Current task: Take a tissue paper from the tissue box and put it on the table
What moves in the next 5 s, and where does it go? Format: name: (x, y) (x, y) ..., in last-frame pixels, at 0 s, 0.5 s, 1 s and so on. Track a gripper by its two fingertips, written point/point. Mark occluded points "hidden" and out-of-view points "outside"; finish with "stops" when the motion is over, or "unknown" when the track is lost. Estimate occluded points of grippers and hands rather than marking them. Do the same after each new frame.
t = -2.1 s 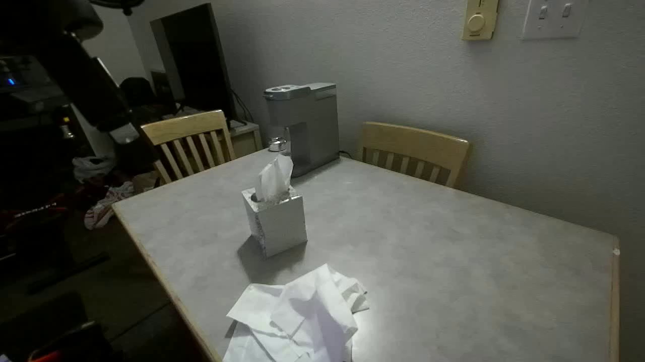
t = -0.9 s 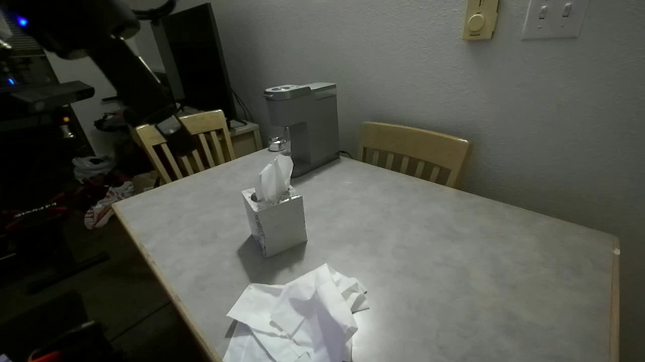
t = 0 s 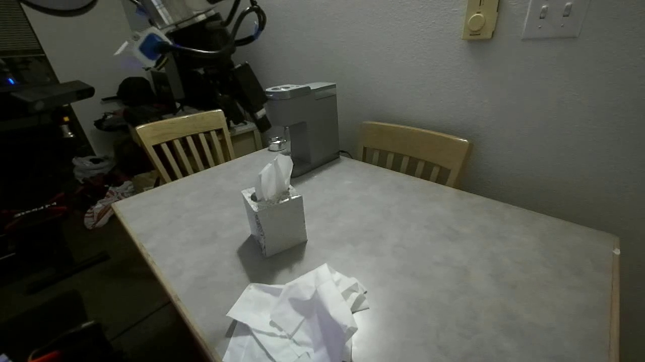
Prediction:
white tissue paper: (274, 181) (274, 181) (274, 181) (274, 181) (274, 181) (274, 182) (273, 183) (274, 179) (275, 175) (277, 152) (299, 134)
gripper: (266, 128)/(241, 122) (268, 131)/(243, 124) (270, 143)/(245, 133) (284, 143)/(256, 134) (284, 163)/(257, 153) (282, 183)/(256, 172) (276, 185)/(262, 179) (269, 181)/(269, 181) (271, 162)/(271, 162) (280, 121)/(279, 121) (295, 96)/(294, 97)

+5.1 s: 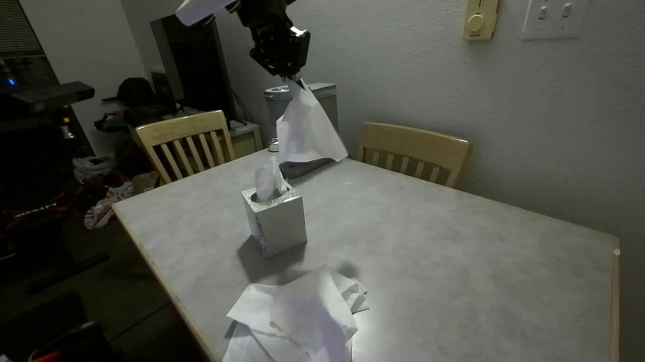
white tissue paper: (306, 130) (318, 147) (330, 164) (308, 245) (314, 280) (319, 302) (319, 298) (319, 293) (325, 294) stops
gripper: (300, 92)/(300, 92) (321, 82)/(320, 82) (317, 122)/(317, 122) (293, 208)/(293, 208) (294, 249)/(294, 248) (297, 255)/(296, 254) (314, 261)/(300, 245) (336, 237)/(307, 215) (332, 153)/(302, 145) (318, 104)/(289, 104) (291, 107)/(263, 101)

